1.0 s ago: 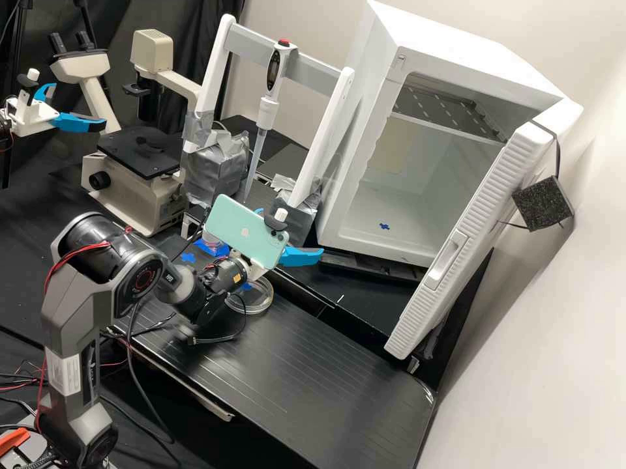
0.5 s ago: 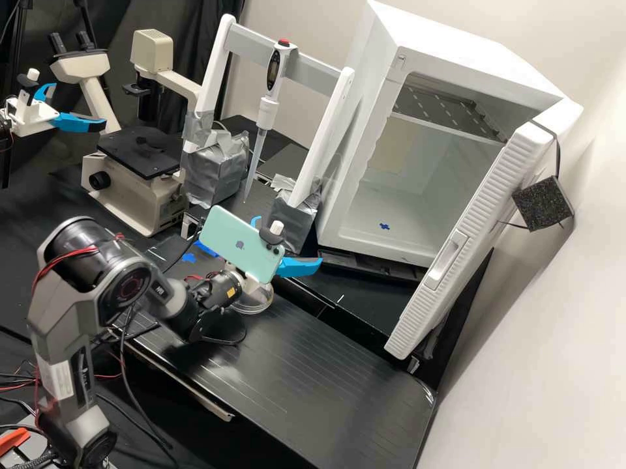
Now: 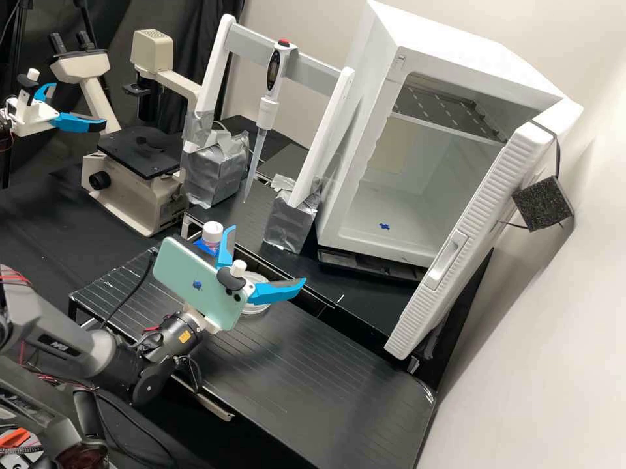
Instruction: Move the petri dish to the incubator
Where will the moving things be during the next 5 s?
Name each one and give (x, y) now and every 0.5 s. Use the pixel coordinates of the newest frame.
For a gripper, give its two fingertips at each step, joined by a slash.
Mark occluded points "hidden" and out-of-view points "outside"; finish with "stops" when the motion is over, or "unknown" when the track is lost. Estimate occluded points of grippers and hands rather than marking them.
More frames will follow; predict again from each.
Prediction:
robot's right gripper: (302, 285)/(235, 233) (292, 297)/(225, 247) (284, 305)/(214, 263) (282, 310)/(211, 268) (287, 312)/(217, 267) (283, 312)/(213, 271) (286, 308)/(215, 269) (280, 300)/(224, 270) stops

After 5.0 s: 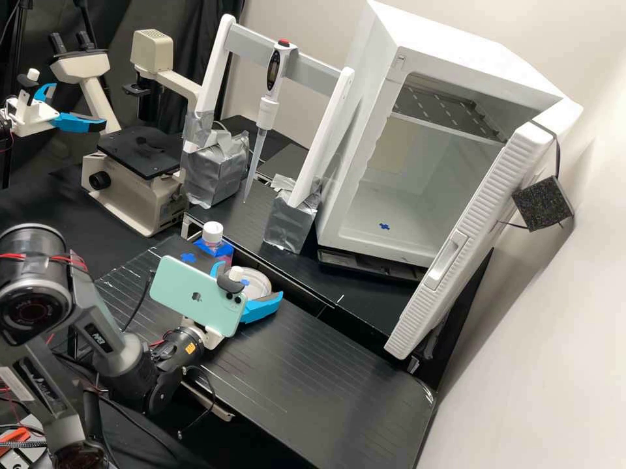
clear petri dish with blue mark: (247, 288) (267, 285) (337, 286) (374, 251) (391, 234) (389, 229) stops
robot's right gripper: (281, 298)/(225, 267) (299, 302)/(249, 261) (365, 309)/(323, 259) (404, 266)/(360, 221) (424, 250)/(381, 209) (424, 238)/(380, 204) (419, 233)/(373, 205) (424, 238)/(366, 203) (424, 238)/(366, 203) (414, 238)/(353, 205) (407, 266)/(348, 223)

